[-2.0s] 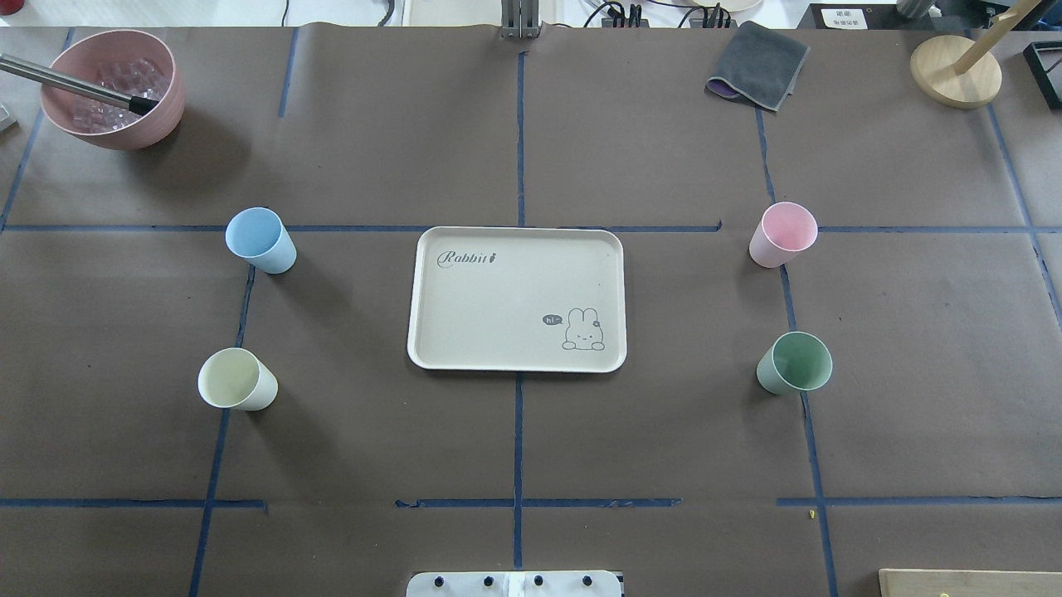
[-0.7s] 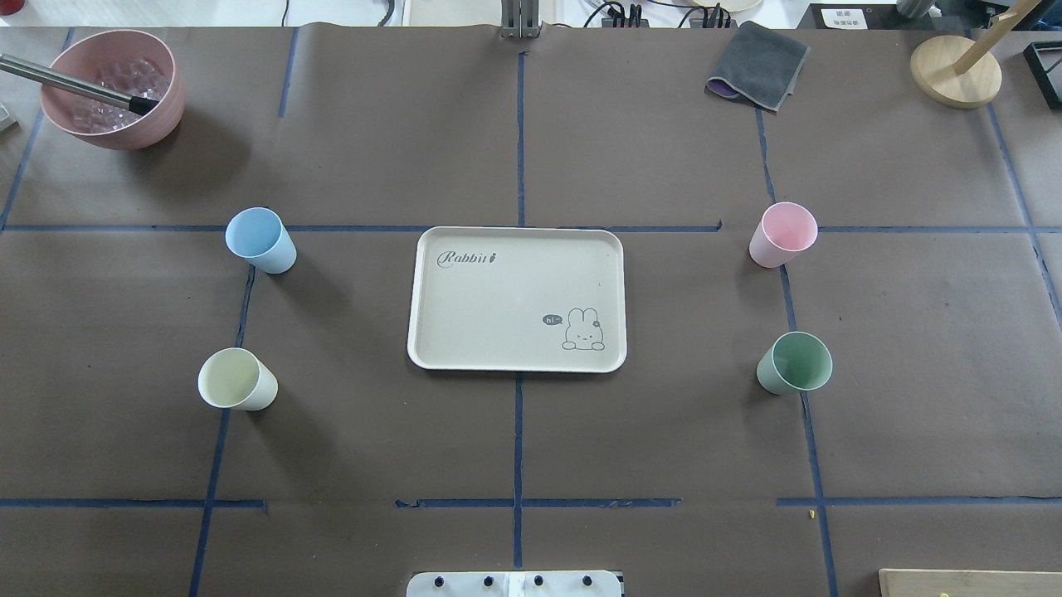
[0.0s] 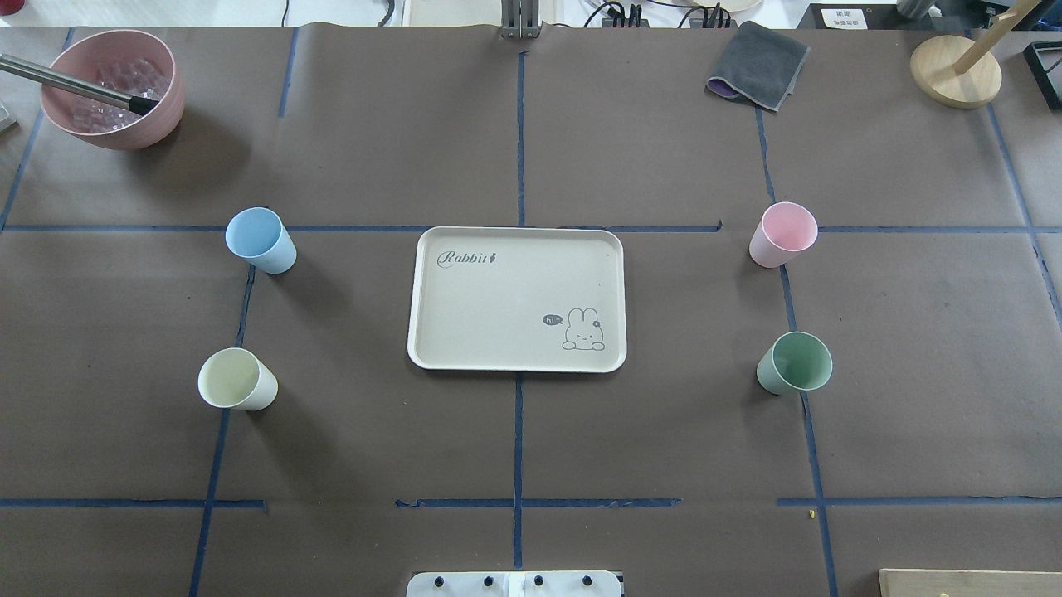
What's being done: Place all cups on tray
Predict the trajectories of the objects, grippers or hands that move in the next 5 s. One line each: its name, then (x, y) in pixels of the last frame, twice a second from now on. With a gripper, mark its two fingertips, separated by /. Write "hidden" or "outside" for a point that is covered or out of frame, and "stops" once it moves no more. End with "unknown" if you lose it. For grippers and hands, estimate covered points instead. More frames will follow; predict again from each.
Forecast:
blue cup: (261, 240) (261, 240) (261, 240) (261, 240) (261, 240) (261, 240) (261, 240) (261, 240) (259, 221) (327, 197) (423, 221)
robot's left gripper: outside outside outside (30, 149)/(100, 138) (139, 195)/(204, 183) (181, 225)/(242, 213) (207, 237)/(241, 231) (222, 250)/(253, 244) (232, 226)/(233, 225) (297, 197)/(299, 197) (404, 235)/(406, 234)
robot's right gripper: outside outside outside (1032, 187)/outside (1022, 186)/outside stops

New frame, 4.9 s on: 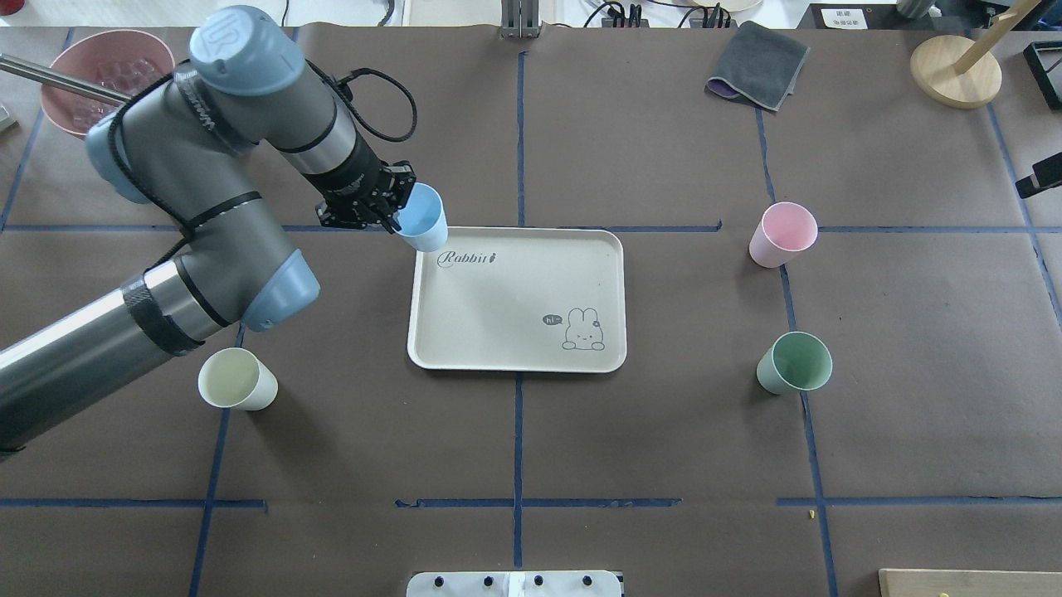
blue cup: (420, 217) (440, 237) stops
green cup: (795, 363) (795, 363) (795, 363) (795, 363) (795, 363) (795, 363) (795, 363) (795, 363) (783, 357) (730, 325) (624, 288)
robot's left gripper: (391, 227)/(392, 226) (415, 249)/(423, 245) (388, 242)/(430, 222) (276, 204)/(342, 186) (233, 194)/(300, 181) stops
robot's right gripper: (1024, 190)/outside (1024, 190)/outside (1021, 187)/outside (962, 211)/(1029, 211) (874, 304)/(944, 301) (825, 347)/(891, 343) (812, 366)/(871, 361) (805, 365)/(845, 361) (805, 355)/(807, 355) (756, 324)/(758, 324) (649, 289)/(651, 289)

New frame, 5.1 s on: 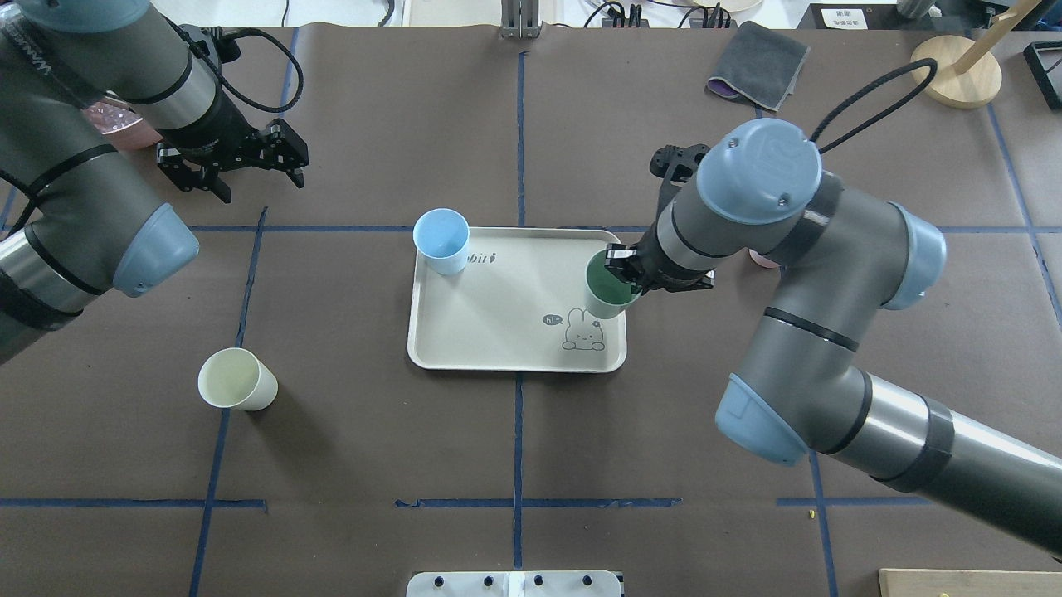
green cup: (612, 284) (598, 309) (599, 321) stops
pale yellow cup: (237, 380) (237, 380) (237, 380) (237, 380) (237, 380) (237, 380) (237, 380) (237, 380) (239, 379) (245, 374) (266, 361)
robot's left gripper: (232, 197)/(299, 183) (233, 198)/(299, 184) (233, 198)/(299, 185) (231, 199)/(297, 186) (184, 230)/(253, 217) (131, 301)/(202, 286) (178, 367)/(246, 350) (173, 383)/(241, 367) (174, 391)/(236, 376) (208, 388)/(217, 386) (230, 373)/(233, 372)
robot's right gripper: (641, 289)/(643, 289) (623, 316)/(624, 316) (604, 315)/(640, 323) (623, 259)/(689, 273) (729, 207)/(797, 206) (799, 202)/(866, 194) stops

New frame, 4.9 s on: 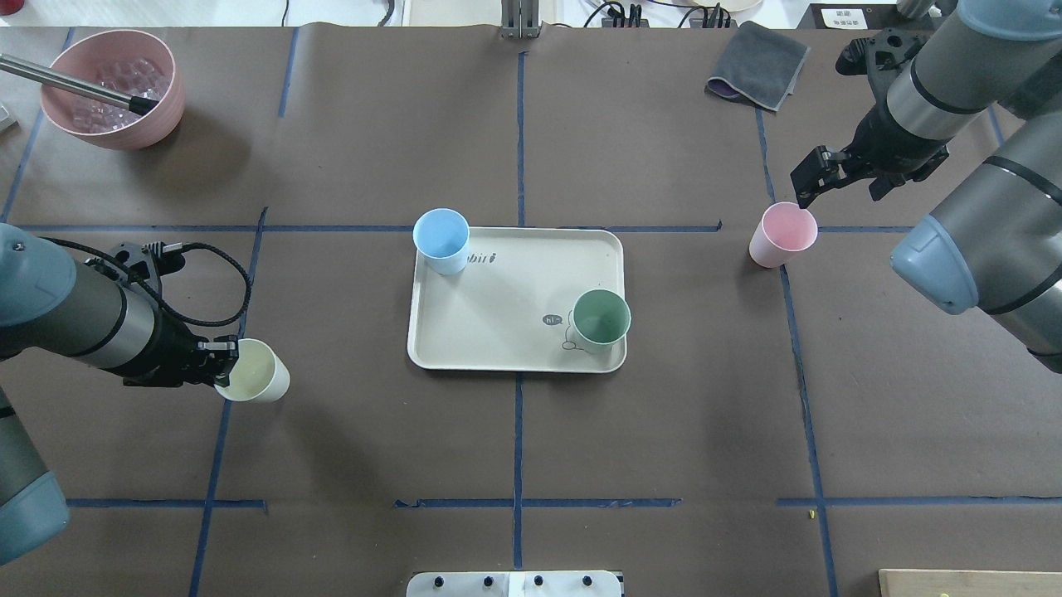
pale yellow cup: (251, 370) (337, 320) (402, 289) (417, 289) (432, 289) stops
pink cup: (783, 234) (783, 234) (783, 234) (783, 234) (783, 234) (783, 234) (783, 234) (783, 234) (777, 229) (733, 214) (649, 241)
robot's left gripper: (223, 379)/(225, 378) (304, 330)/(306, 330) (376, 297)/(378, 296) (409, 293)/(411, 293) (390, 292)/(430, 275) (330, 248)/(396, 222) (303, 226)/(372, 201) stops
robot's right gripper: (802, 203)/(870, 195) (802, 202)/(870, 194) (803, 202)/(870, 194) (802, 202)/(870, 194) (803, 202)/(870, 194) (802, 201)/(866, 192) (792, 213)/(851, 204) (792, 239)/(842, 230) (794, 227)/(805, 225) (756, 212)/(758, 211) (653, 230)/(655, 230)

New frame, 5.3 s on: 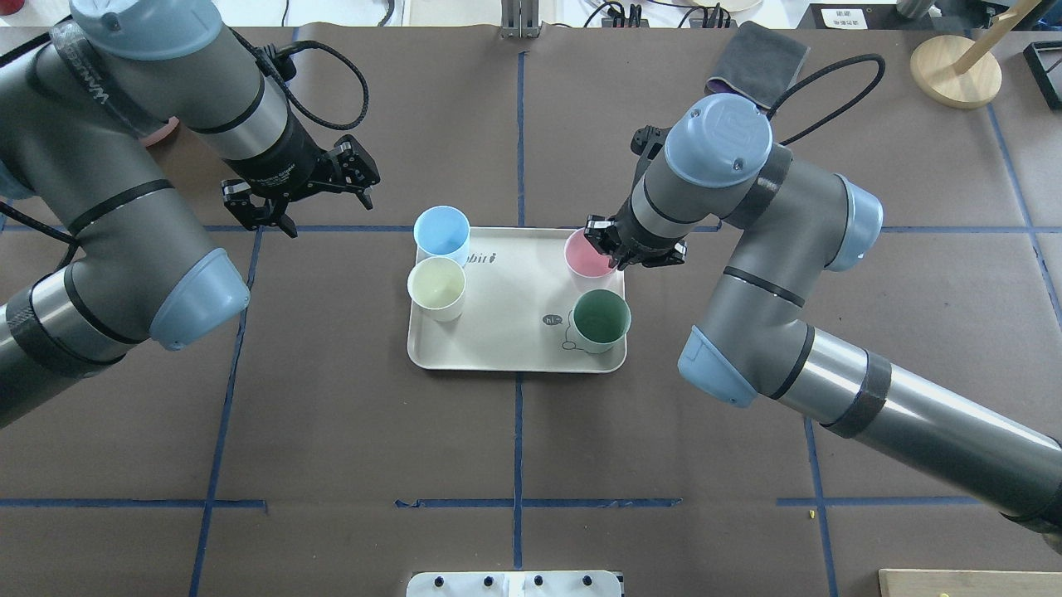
robot's left gripper: (297, 230)/(366, 205) (298, 230)/(366, 205) (283, 231)/(352, 208) (160, 205)/(232, 197) outside/(26, 202) outside outside outside outside outside outside
robot's right gripper: (617, 261)/(620, 262) (613, 265)/(643, 273) (640, 212)/(702, 226) (784, 172)/(846, 175) (990, 197)/(1050, 185) outside outside outside stops

